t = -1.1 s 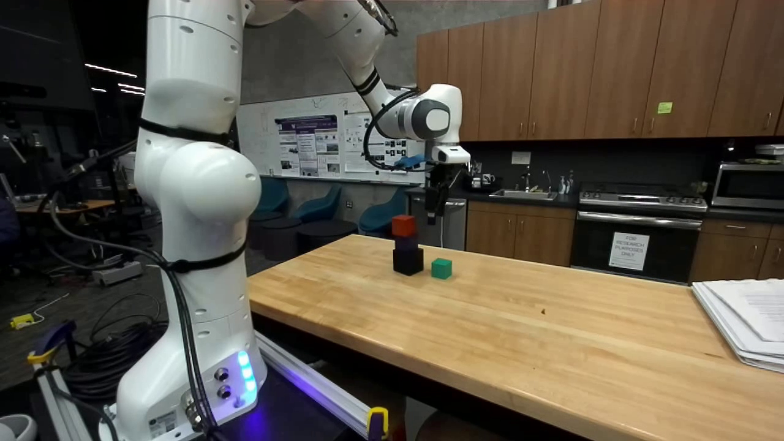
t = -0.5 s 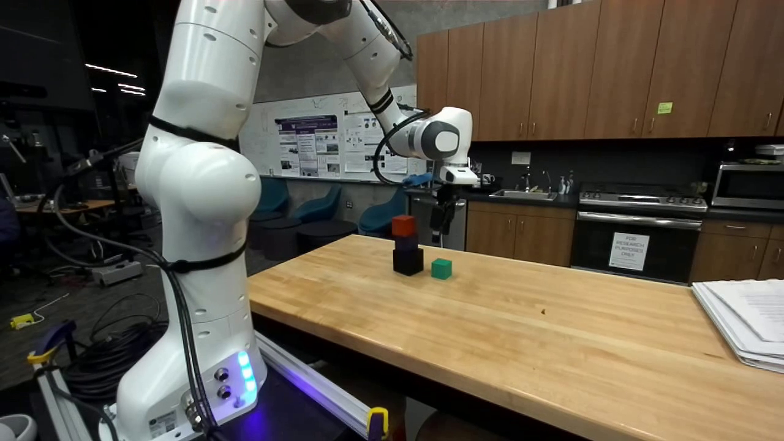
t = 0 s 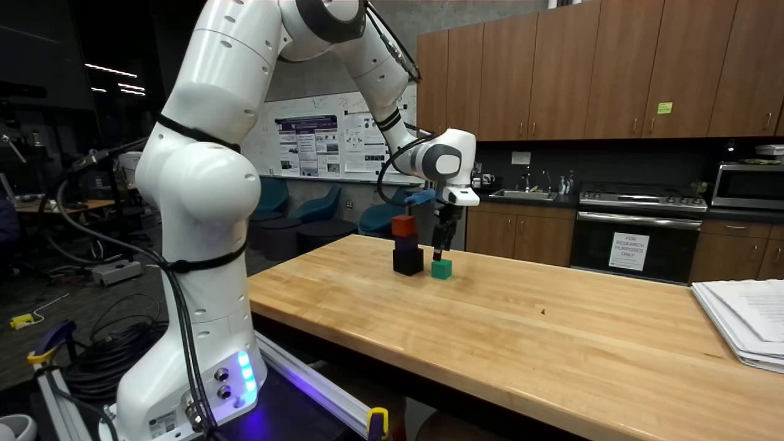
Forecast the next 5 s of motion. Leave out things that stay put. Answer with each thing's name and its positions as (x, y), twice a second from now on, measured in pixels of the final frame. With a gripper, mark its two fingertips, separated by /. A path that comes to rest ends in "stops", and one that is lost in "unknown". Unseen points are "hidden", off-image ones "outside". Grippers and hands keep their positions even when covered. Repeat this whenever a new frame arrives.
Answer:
green cube: (441, 268) (441, 268) (442, 267) (449, 251) (444, 233) (436, 216) (427, 198) (417, 198) (407, 200) (401, 202) (401, 207)
gripper: (437, 260)/(445, 251) (440, 269)/(447, 259) (444, 270)/(448, 264) (451, 256)/(455, 250) (457, 231)/(459, 225) (450, 207)/(448, 203) (436, 196)/(429, 194) (423, 199)/(411, 197) (416, 200)/(402, 199) (409, 202)/(395, 202) (410, 205)/(396, 205)

